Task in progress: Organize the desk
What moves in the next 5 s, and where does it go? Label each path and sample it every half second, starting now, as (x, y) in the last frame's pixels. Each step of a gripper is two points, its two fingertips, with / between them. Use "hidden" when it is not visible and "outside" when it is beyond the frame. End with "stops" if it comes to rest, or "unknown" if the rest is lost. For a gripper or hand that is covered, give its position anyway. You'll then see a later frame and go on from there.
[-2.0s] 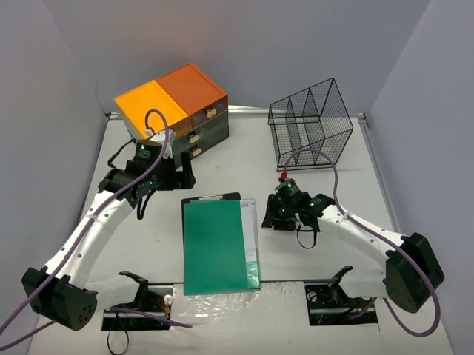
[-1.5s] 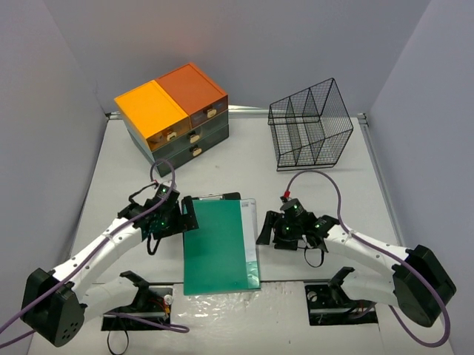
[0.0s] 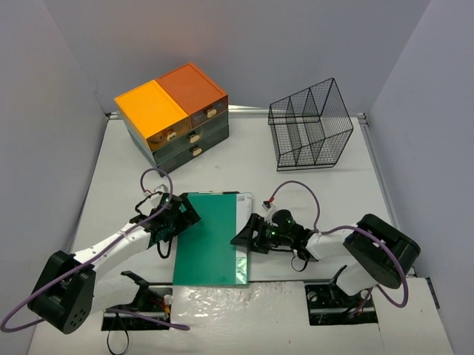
green file folder: (213, 238) (215, 235) (220, 212) (236, 168) (293, 108) (316, 88) (326, 82) (323, 91) stops
robot's left gripper: (180, 231)/(200, 218) (185, 232)/(205, 219) (185, 233)/(205, 221) (185, 219)/(205, 207) (187, 221)/(208, 210) (191, 215)/(212, 204) (194, 211)/(216, 201) (196, 210)/(217, 200) (196, 210)/(218, 200) (197, 208)/(218, 198) (199, 206)/(220, 196)
robot's right gripper: (232, 244)/(241, 248) (240, 246)/(242, 247) (236, 219)/(239, 219) (250, 183)/(253, 183) (296, 119)/(300, 120) (324, 94)/(327, 95) (323, 97)/(326, 98) (320, 106)/(323, 108) (321, 105)/(324, 106) (316, 100)/(324, 102) (306, 100)/(328, 105)

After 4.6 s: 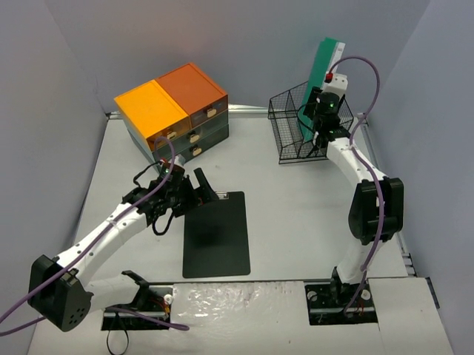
green file folder: (321, 92) (323, 93) (325, 93) (332, 89) (338, 89) (338, 89) (338, 89) (338, 89) (338, 89) (333, 85) (317, 76)
robot's left gripper: (197, 208)/(219, 198) (199, 206)/(220, 196) (199, 205)/(220, 195) (200, 200)/(221, 190) (202, 200)/(224, 190) stops
robot's right gripper: (314, 102)/(325, 104) (307, 99)/(328, 103) (326, 65)/(348, 71) (324, 73)/(343, 79) (331, 58)/(351, 65) (347, 66)/(368, 76) (363, 83)/(383, 95) (358, 78)/(374, 90) (350, 69)/(358, 75) (353, 71)/(353, 71) (328, 56)/(328, 56)

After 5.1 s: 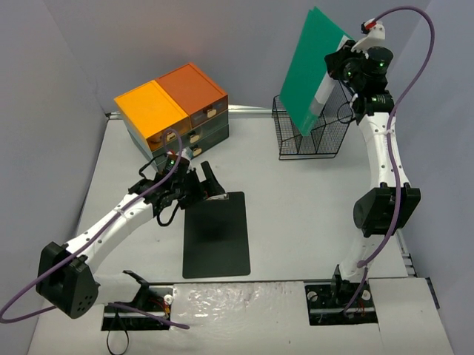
green file folder: (313, 73) (320, 68) (324, 67) (323, 86) (322, 103) stops
robot's left gripper: (204, 200)/(225, 191) (202, 202)/(224, 193) (202, 203)/(225, 196) (204, 203)/(227, 196) (206, 200)/(228, 194) (202, 201)/(224, 193) (183, 221)/(206, 209) (178, 230)/(197, 213) (175, 223)/(194, 206) stops
robot's right gripper: (328, 55)/(328, 55) (332, 53)/(332, 53) (335, 55)/(335, 55) (333, 87)/(333, 87) (330, 69)/(354, 73) (327, 77)/(349, 85) (261, 192)/(279, 196) (231, 184)/(248, 175) (226, 189)/(237, 178) (212, 198)/(221, 185) (214, 202)/(222, 190)

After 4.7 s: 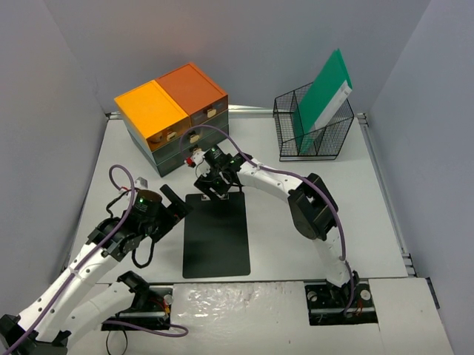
black clipboard: (216, 234) (216, 234) (216, 234) (216, 234) (216, 230) (211, 225) (201, 220) (207, 220) (213, 223) stops
robot's left gripper: (172, 225)/(191, 208) (172, 225)/(191, 208) (171, 225)/(190, 208) (171, 225)/(190, 208) (171, 225)/(190, 208) (172, 224)/(191, 207) (173, 223)/(193, 206) (176, 222)/(196, 205) (181, 219)/(201, 203) stops
robot's right gripper: (212, 198)/(221, 186) (213, 202)/(222, 190) (211, 196)/(218, 185) (212, 197)/(220, 186) (217, 193)/(224, 185) (219, 192)/(225, 186) (226, 192)/(230, 190) (237, 201)/(241, 199) (247, 212)/(251, 211) (246, 214)/(254, 211) (242, 208)/(250, 205)

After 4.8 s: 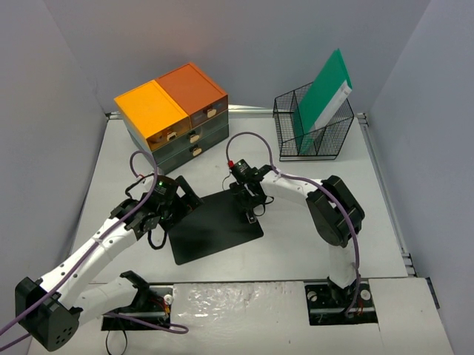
black clipboard: (213, 223) (213, 223) (213, 223) (213, 224) (212, 216) (218, 196) (227, 181) (231, 176) stops
robot's left gripper: (182, 218)/(203, 202) (182, 218)/(203, 202) (181, 218)/(202, 202) (179, 215)/(201, 200) (182, 202)/(208, 195) (185, 196)/(212, 194) (195, 193)/(222, 199) (211, 189)/(237, 207) (246, 198)/(261, 220) (259, 194)/(270, 214) (264, 193)/(275, 211)
robot's right gripper: (243, 210)/(251, 206) (243, 209)/(251, 206) (246, 211)/(252, 209) (246, 211)/(250, 210) (246, 205)/(251, 203) (252, 184)/(257, 183) (260, 167)/(265, 165) (267, 163)/(273, 162) (269, 166)/(274, 165) (268, 168)/(273, 167) (272, 167)/(277, 166)

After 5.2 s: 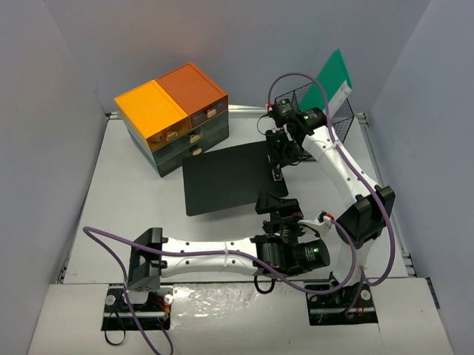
black clipboard: (233, 177) (232, 177) (228, 173) (226, 173) (224, 179) (222, 176) (220, 176) (220, 177) (225, 179) stops
robot's left gripper: (264, 192)/(274, 211) (263, 191)/(273, 208) (263, 194)/(275, 212) (262, 193)/(273, 211) (246, 180)/(249, 201) (247, 177)/(248, 191) (245, 173)/(247, 186) (242, 176)/(244, 189) (251, 176)/(253, 194) (248, 186)/(249, 187) (247, 188)/(247, 188)
robot's right gripper: (272, 167)/(277, 166) (272, 169)/(277, 169) (269, 165)/(274, 164) (267, 164)/(272, 164) (263, 168)/(268, 167) (265, 168)/(270, 168) (264, 167)/(269, 167) (263, 169)/(268, 169) (266, 168)/(271, 168) (269, 165)/(274, 164) (268, 163)/(273, 162)

